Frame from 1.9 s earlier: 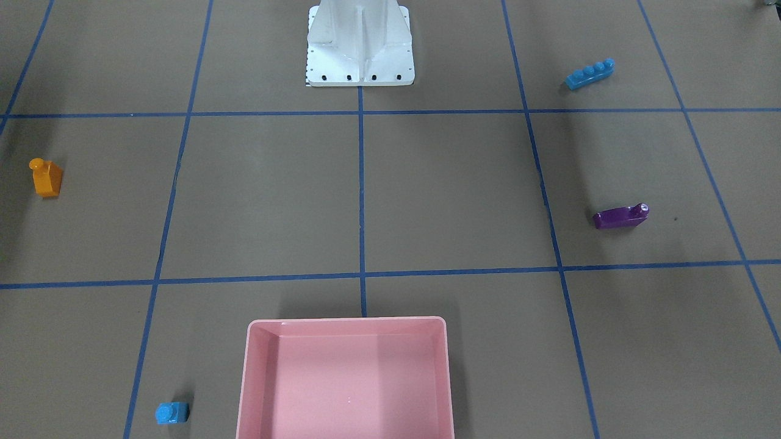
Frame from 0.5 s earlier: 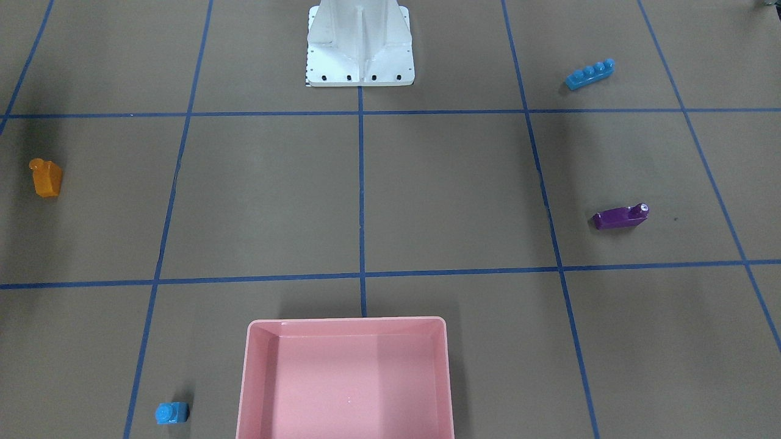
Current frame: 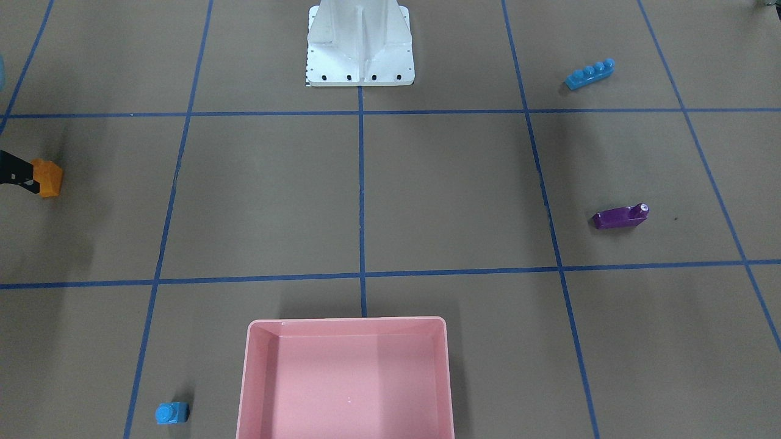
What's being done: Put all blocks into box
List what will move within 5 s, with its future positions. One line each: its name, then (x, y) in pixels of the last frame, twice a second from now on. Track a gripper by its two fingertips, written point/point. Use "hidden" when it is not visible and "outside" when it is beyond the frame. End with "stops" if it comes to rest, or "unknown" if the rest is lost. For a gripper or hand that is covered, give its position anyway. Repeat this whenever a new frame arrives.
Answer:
orange block: (46, 178) (46, 178) (46, 178) (39, 176) (13, 171) (19, 190) (45, 222) (77, 252) (132, 270) (183, 283) (219, 285)
robot's left gripper: outside outside outside outside outside/(769, 167) (762, 195)/(716, 175) (711, 211)/(667, 185) (669, 216)/(631, 187) (645, 219)/(612, 190) (637, 230)/(606, 201) (640, 233)/(610, 203)
robot's right gripper: (51, 184)/(6, 195) (68, 167)/(25, 177) (69, 168)/(28, 176) (57, 171)/(41, 174) (24, 158)/(7, 162) (22, 174)/(4, 179) (45, 205)/(25, 212) (104, 243)/(84, 249) (170, 260)/(151, 265) (203, 271)/(182, 277) (239, 268)/(218, 274)

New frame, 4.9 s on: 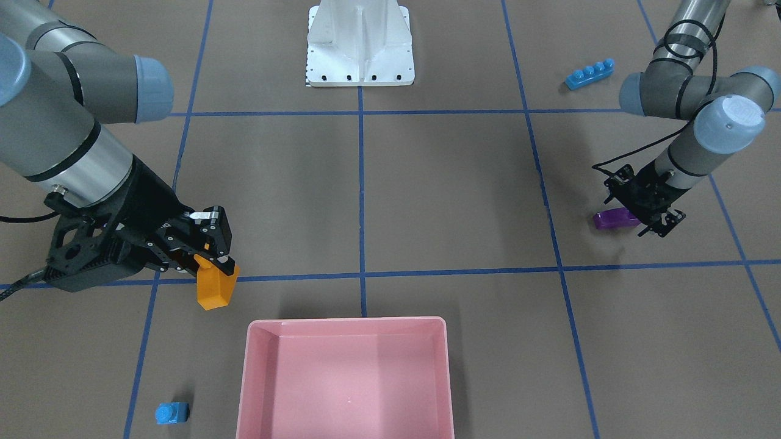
orange block: (216, 283) (233, 292) (249, 302) (271, 321) (305, 366) (328, 390) (340, 379) (358, 370) stops
purple block: (620, 217) (619, 214) (617, 212) (615, 208) (612, 202) (611, 198) (596, 206) (539, 242) (474, 330) (444, 355) (420, 369)
robot's left gripper: (639, 233)/(608, 203) (643, 236)/(614, 208) (633, 225)/(621, 214) (621, 207)/(610, 196) (618, 200)/(606, 189) (619, 202)/(607, 191) (602, 209)/(587, 198) (544, 232)/(526, 222) (482, 315)/(461, 306) (442, 358)/(421, 350) (425, 371)/(403, 363)
robot's right gripper: (234, 269)/(213, 274) (262, 274)/(240, 280) (271, 280)/(249, 285) (288, 310)/(266, 315) (328, 368)/(305, 373) (342, 378)/(314, 383) (321, 366)/(261, 376) (201, 360)/(135, 378) (136, 366)/(71, 388) (144, 399)/(83, 410) (191, 406)/(135, 411)

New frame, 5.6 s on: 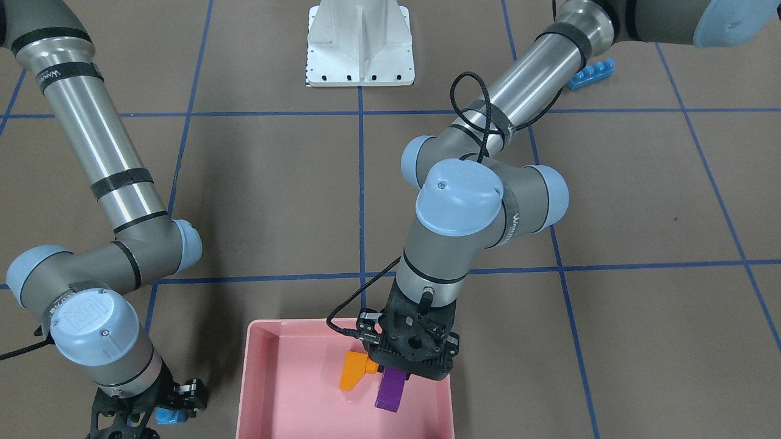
small blue block: (172, 413) hidden hidden hidden (259, 424) (295, 410) (308, 399) stops
robot's left gripper: (405, 371)/(384, 365) (399, 369)/(378, 362) (406, 365)/(356, 354) (419, 358)/(361, 345) (500, 334)/(443, 319) (595, 262)/(545, 246) (633, 185)/(586, 170) (616, 137)/(575, 122) (600, 96)/(565, 79) (602, 78)/(569, 61) (603, 73)/(572, 56)
robot's right gripper: (198, 407)/(145, 412) (189, 412)/(163, 414) (180, 427)/(159, 429) (195, 437)/outside (289, 419)/(265, 423) (320, 408)/(297, 413) (334, 400)/(281, 410) (308, 378)/(251, 388) (221, 336)/(166, 342) (108, 293)/(58, 297) (53, 253)/(6, 256)

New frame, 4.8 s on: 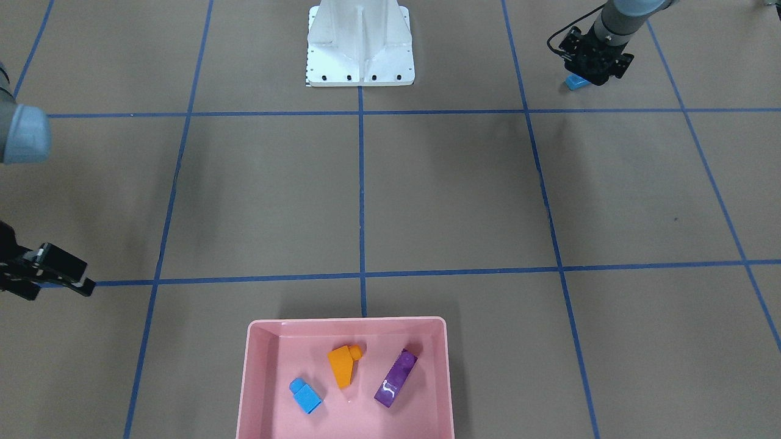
long blue block: (589, 74) (589, 74) (589, 74) (588, 72) (582, 65) (576, 58) (575, 75) (577, 112) (580, 146) (580, 165) (574, 186)
robot's left gripper: (603, 75)/(572, 58) (603, 72)/(573, 55) (606, 78)/(575, 61) (603, 79)/(576, 64) (588, 75)/(577, 68) (581, 59)/(570, 51) (573, 68)/(561, 60) (586, 110)/(571, 102) (581, 155)/(564, 148) (587, 181)/(568, 174) (584, 186)/(564, 179)
robot's right gripper: (67, 268)/(18, 272) (41, 240)/outside (18, 212)/outside (6, 205)/outside outside outside outside outside outside outside outside

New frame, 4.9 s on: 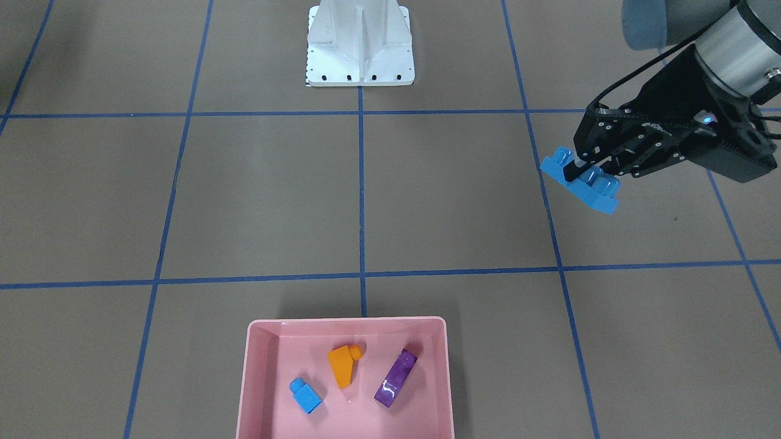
purple block: (395, 378) (395, 378) (395, 378) (396, 378) (397, 379) (398, 380) (400, 381) (405, 381) (409, 381) stops
long blue block: (581, 180) (546, 205) (511, 229) (475, 260) (435, 309) (395, 358) (367, 392) stops
green block: hidden hidden hidden hidden hidden hidden hidden hidden (63, 294) (107, 306) (185, 328)
robot's left gripper: (585, 185)/(566, 178) (583, 192)/(563, 185) (542, 235)/(520, 229) (462, 266)/(439, 263) (405, 347)/(382, 347) (396, 382)/(374, 384) (393, 360)/(347, 364) (421, 332)/(361, 342) (507, 318)/(446, 331) (630, 285)/(569, 289) (708, 243)/(647, 243)
robot's right gripper: outside outside outside outside outside outside outside outside outside (169, 317)/(145, 324) (257, 363)/(233, 368)

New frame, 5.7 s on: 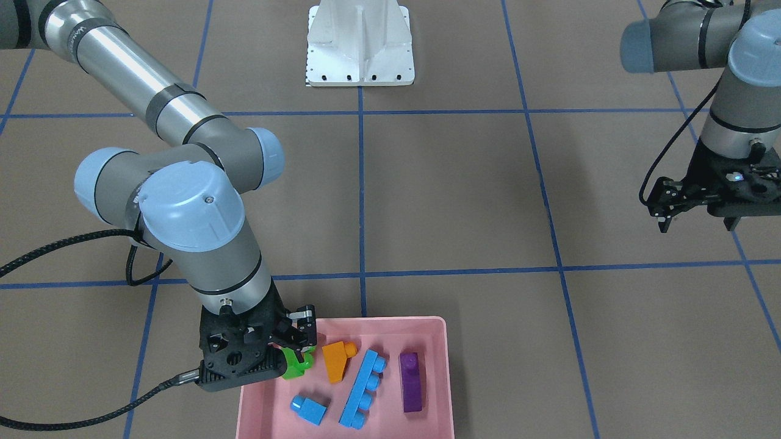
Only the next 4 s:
robot's left gripper: (727, 228)/(666, 230) (730, 230)/(670, 232) (745, 219)/(686, 223) outside/(733, 198) outside outside outside outside outside
robot's right gripper: (311, 346)/(259, 358) (257, 347)/(198, 356) (73, 338)/(5, 350) outside outside outside outside outside outside

